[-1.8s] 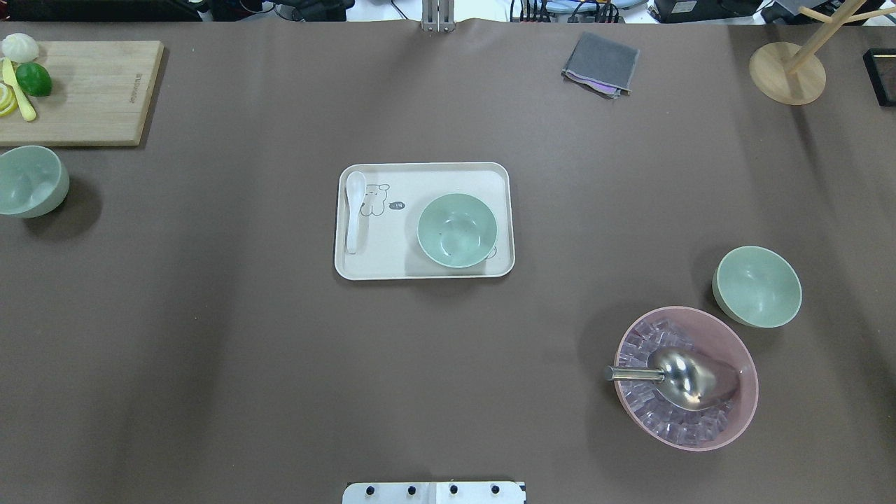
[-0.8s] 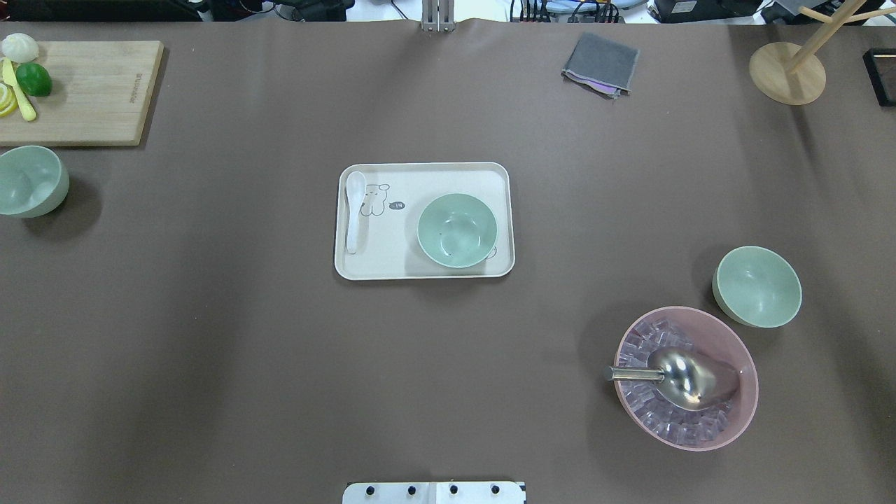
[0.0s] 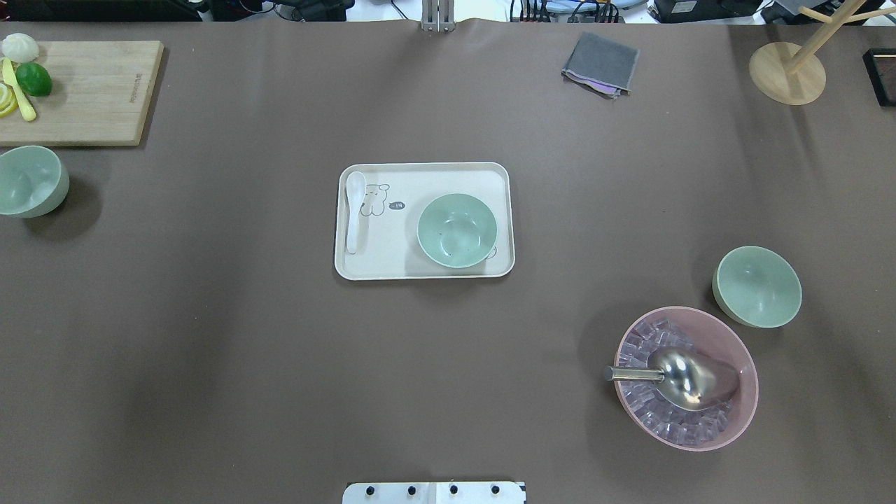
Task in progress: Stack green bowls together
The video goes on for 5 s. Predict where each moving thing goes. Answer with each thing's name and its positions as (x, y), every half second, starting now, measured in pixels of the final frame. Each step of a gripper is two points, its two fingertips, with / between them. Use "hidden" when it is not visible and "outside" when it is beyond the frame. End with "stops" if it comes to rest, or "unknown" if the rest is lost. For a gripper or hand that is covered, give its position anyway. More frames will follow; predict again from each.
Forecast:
robot's left gripper: outside outside outside outside outside outside outside outside outside (0, 169)/(9, 172) outside/(2, 166)
robot's right gripper: outside (880, 184)/outside (801, 192)/(855, 179) (777, 195)/(832, 184) stops

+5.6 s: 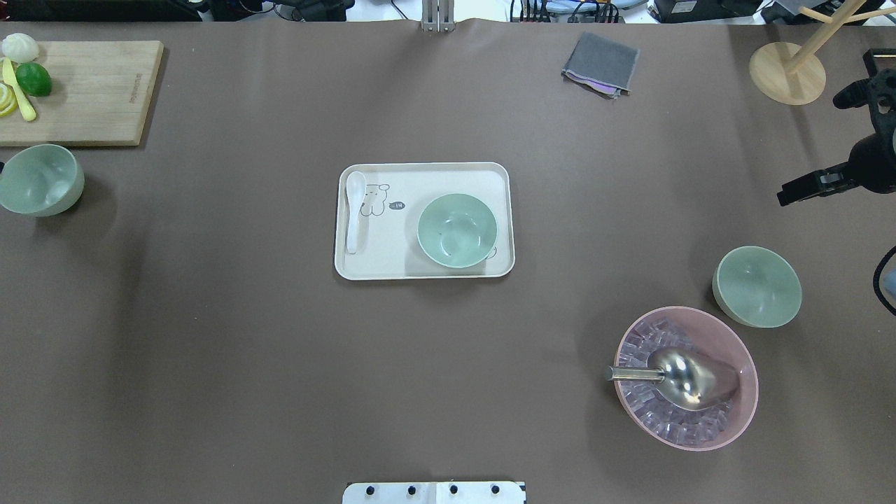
green bowl: (41, 181) (41, 181) (42, 181) (47, 175) (75, 145) (182, 146) (329, 164) (433, 199) (445, 209) (452, 219) (458, 227)
robot's left gripper: outside outside/(4, 174) outside/(10, 180) (5, 179)/(8, 179) (29, 148)/(30, 148) (133, 143)/(135, 143) (280, 169)/(283, 169) (387, 207)/(390, 207) (414, 228)/(416, 227) (417, 231)/(419, 230) (418, 235)/(420, 234)
robot's right gripper: (783, 198)/(836, 186) (784, 198)/(837, 186) (784, 198)/(838, 186) (784, 198)/(837, 185) (784, 198)/(837, 185) (786, 200)/(839, 187) (791, 205)/(845, 193) stops

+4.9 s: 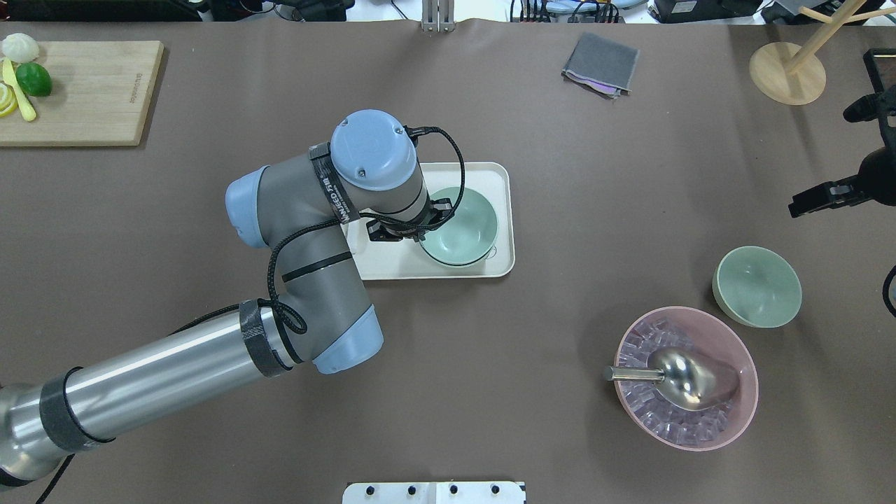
robot's left gripper: (418, 234)/(421, 233) (418, 237)/(420, 236) (419, 238)/(421, 237) (404, 228)/(434, 221) (267, 188)/(323, 185) (71, 218)/(130, 220) (37, 237)/(97, 237) stops
robot's right gripper: (795, 210)/(849, 199) (795, 210)/(849, 199) (795, 210)/(849, 199) (795, 210)/(849, 199) (797, 214)/(851, 203) (789, 226)/(841, 215) (790, 266)/(838, 256) (781, 274)/(822, 267) (771, 278)/(798, 274) (776, 279)/(786, 277) (776, 277)/(786, 275)

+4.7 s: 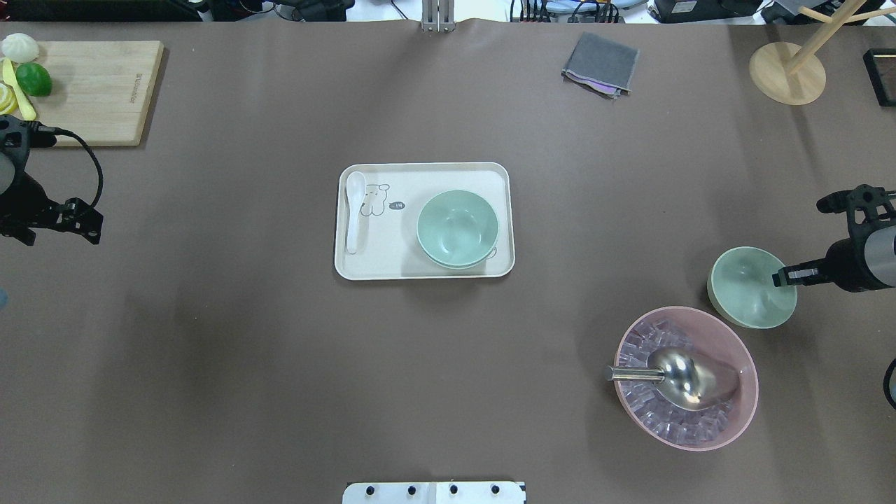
green bowl: (752, 287) (750, 285) (748, 282) (752, 250) (716, 162) (566, 153) (496, 184) (473, 210) (461, 208) (456, 206) (452, 210)
robot's left gripper: (35, 240)/(96, 239) (36, 242)/(96, 241) (36, 243)/(97, 242) (35, 244)/(96, 244) (35, 245)/(96, 244) (37, 245)/(97, 244) outside/(13, 216) outside outside outside outside
robot's right gripper: (776, 278)/(786, 277) (777, 276)/(786, 275) (781, 274)/(786, 274) (797, 249)/(799, 249) (740, 152)/(742, 152) (593, 146)/(595, 146) (534, 183)/(537, 183) (516, 207)/(518, 207) (498, 200)/(500, 200) (495, 199)/(498, 199) (490, 206)/(492, 206)

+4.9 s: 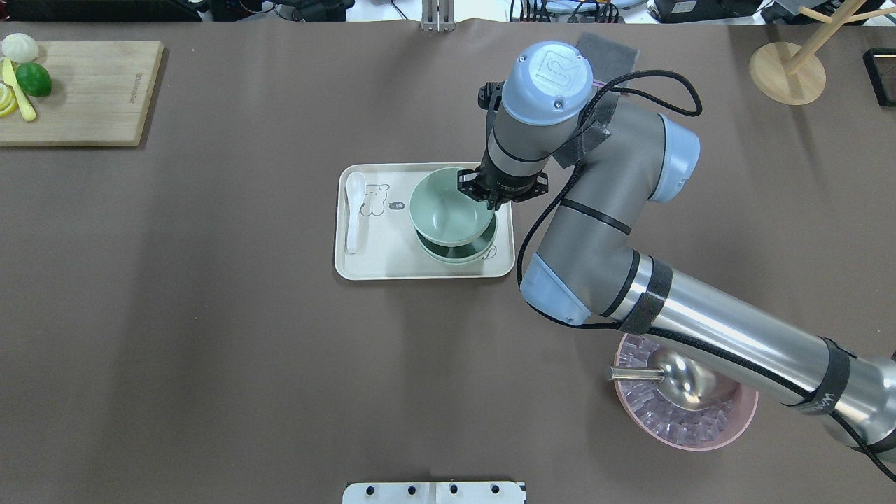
robot's right gripper: (491, 204)/(494, 204) (488, 213)/(490, 213) (493, 215)/(496, 215) (497, 212)/(500, 212) (499, 211)/(502, 211) (498, 212)/(501, 212) (492, 213)/(496, 213) (472, 201)/(517, 202) (527, 166)/(580, 167) (656, 150)/(708, 144) (868, 198)/outside

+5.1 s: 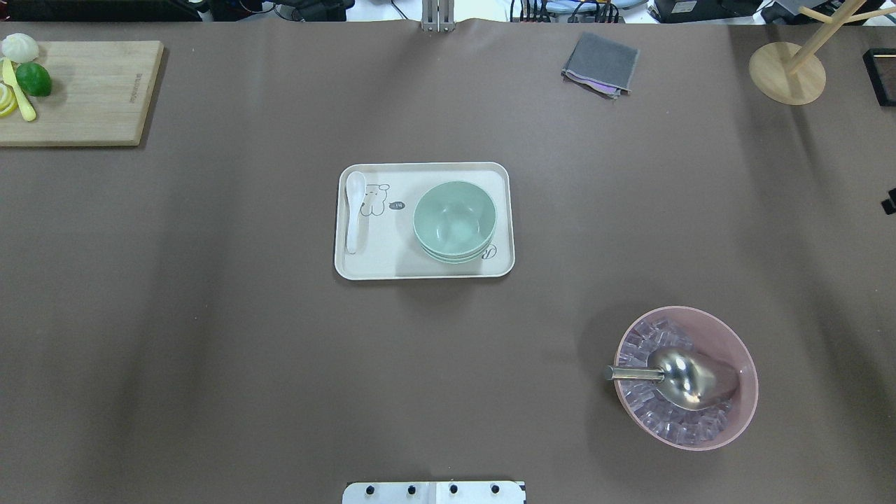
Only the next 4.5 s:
robot's right gripper: (893, 209)/outside outside outside outside outside outside outside outside stops

